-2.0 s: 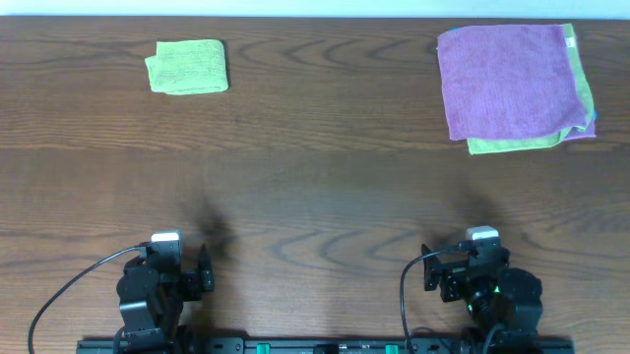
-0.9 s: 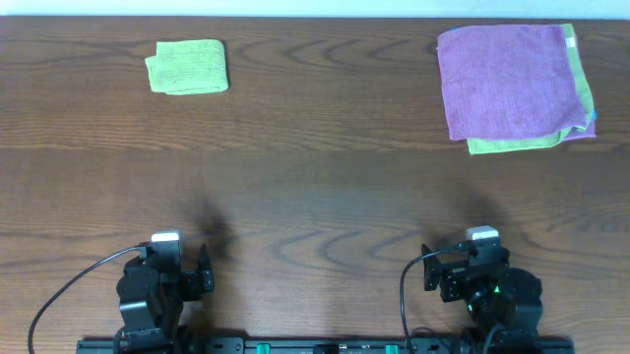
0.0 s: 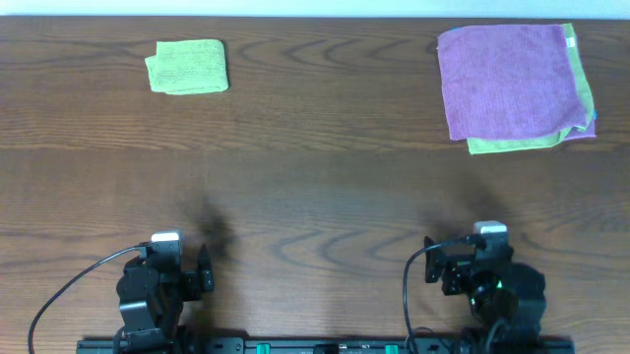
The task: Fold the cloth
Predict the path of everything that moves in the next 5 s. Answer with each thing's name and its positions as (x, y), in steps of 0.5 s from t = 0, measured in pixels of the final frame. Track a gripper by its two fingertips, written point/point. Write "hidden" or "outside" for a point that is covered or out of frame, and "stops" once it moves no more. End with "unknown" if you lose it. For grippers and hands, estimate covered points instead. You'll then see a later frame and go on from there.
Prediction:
purple cloth: (509, 83) (509, 83) (509, 83) (509, 83) (509, 83) (509, 83) (509, 83) (509, 83) (509, 83) (496, 87) (472, 97)
robot's right gripper: (426, 240)/(474, 235) (452, 178)/(503, 185) (449, 106)/(496, 112) (440, 115)/(482, 114) (441, 129)/(479, 125) (448, 133)/(468, 130) (452, 133)/(456, 133) (439, 133)/(465, 128) (446, 135)/(457, 133) (440, 135)/(440, 135) (398, 142)/(398, 142)

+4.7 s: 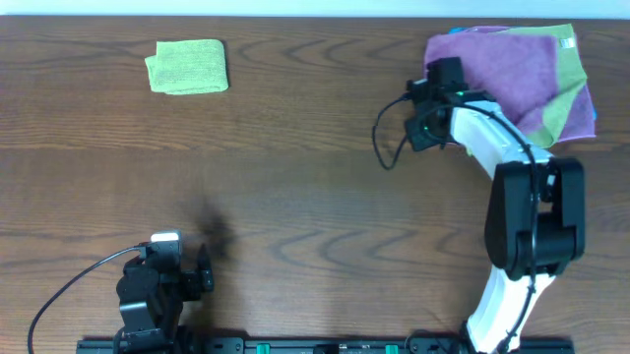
purple cloth: (491, 88) (459, 102) (420, 119) (372, 140) (338, 156) stops
large green cloth: (518, 88) (507, 89) stops
robot's right gripper: (420, 134)/(420, 134) (384, 145)/(384, 145) (339, 157)/(339, 157) (288, 184)/(288, 184) (233, 239)/(259, 203) (269, 188)/(308, 163) (319, 182)/(361, 166) (370, 170)/(408, 155) (367, 186)/(396, 169) (369, 187)/(390, 174) (369, 188)/(387, 177)

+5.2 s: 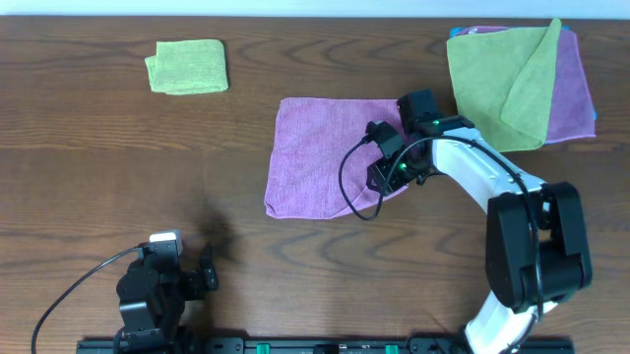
robot's left gripper: (162, 248)/(209, 245) (162, 248)/(209, 245) (162, 248)/(209, 245) (164, 247)/(211, 244) (194, 244)/(234, 239) (233, 204)/(264, 192) (243, 208)/(269, 185) (262, 210)/(283, 185) (285, 204)/(293, 195) (287, 205)/(287, 205) (286, 215)/(286, 214)
robot's right gripper: (369, 186)/(386, 175) (379, 190)/(379, 190) (390, 208)/(391, 208) (402, 225)/(423, 220) (391, 191)/(417, 187) (403, 221)/(430, 222) (406, 215)/(433, 221) (405, 213)/(431, 220) (404, 214)/(431, 222) (404, 215)/(431, 227) (402, 203)/(425, 220)

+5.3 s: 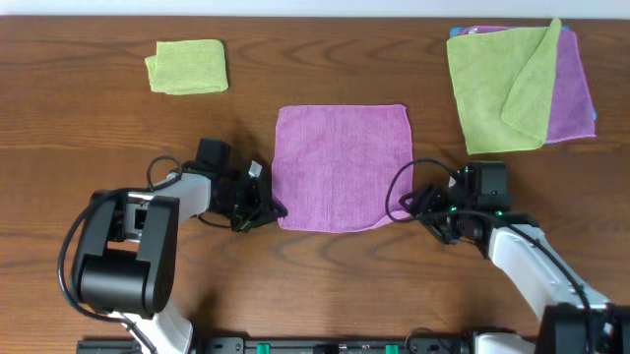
purple cloth: (342, 167) (342, 167) (342, 167) (341, 174) (340, 177) (340, 161) (339, 148) (341, 140) (340, 137) (336, 138) (330, 138)
robot's left gripper: (286, 215)/(286, 214) (286, 215)/(286, 215) (286, 215)/(286, 215) (285, 216)/(286, 216) (283, 227)/(283, 227) (280, 182)/(281, 181) (278, 149)/(279, 149) (280, 119)/(280, 119) (280, 129)/(281, 129) (269, 136)/(278, 127) (254, 131)/(279, 111)
robot's right gripper: (402, 200)/(420, 218) (402, 202)/(416, 218) (400, 201)/(411, 214) (398, 206)/(398, 206) (400, 219)/(400, 219) (408, 184)/(408, 184) (407, 153)/(407, 153) (405, 116)/(405, 116) (405, 121)/(405, 121) (405, 122)/(412, 124) (398, 118)/(423, 125)

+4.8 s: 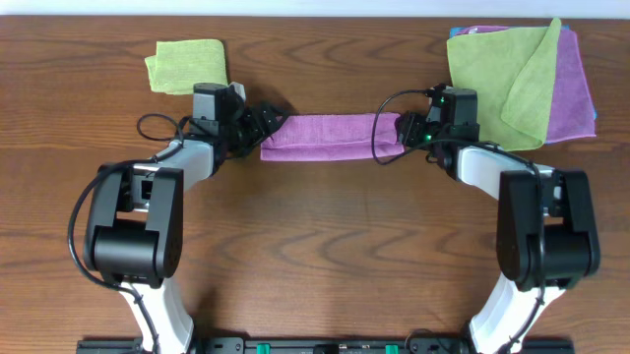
purple cloth: (333, 138) (326, 138) (326, 138) (326, 138) (326, 138) (325, 137) (322, 136) (316, 134) (306, 133) (295, 133) (291, 134)
robot's left gripper: (263, 133)/(286, 115) (254, 116)/(275, 99) (280, 118)/(280, 118) (276, 139)/(276, 138) stops
robot's right gripper: (397, 121)/(417, 126) (400, 115)/(427, 123) (396, 118)/(425, 129) (392, 124)/(419, 139) (377, 121)/(400, 134) (370, 126)/(385, 135) (374, 121)/(374, 121) (364, 115)/(364, 115) (335, 111)/(335, 111) (304, 111)/(304, 111) (296, 106)/(296, 106)

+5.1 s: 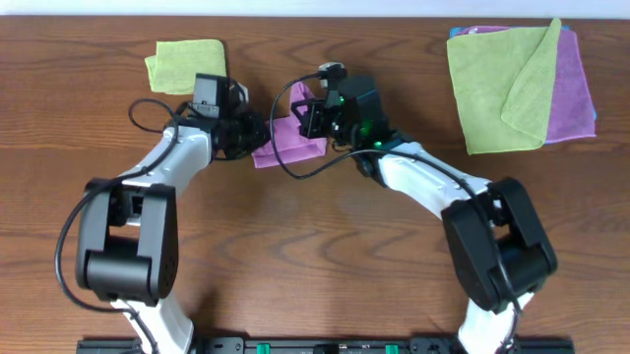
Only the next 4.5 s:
robot's left gripper: (272, 134)/(272, 134) (226, 120)/(227, 120) (210, 126)/(211, 126) (209, 126)/(210, 126) (199, 126)/(200, 125) (182, 131)/(204, 118) (177, 139)/(211, 116) (190, 147)/(220, 121) (229, 170)/(256, 145) (245, 173)/(269, 146)
robot's right gripper: (291, 106)/(291, 106) (272, 122)/(272, 122) (261, 128)/(261, 128) (241, 134)/(260, 131) (238, 148)/(261, 144) (227, 150)/(259, 143) (289, 127)/(325, 118) (390, 181)/(431, 171) (417, 216)/(462, 209) (417, 216)/(462, 210)

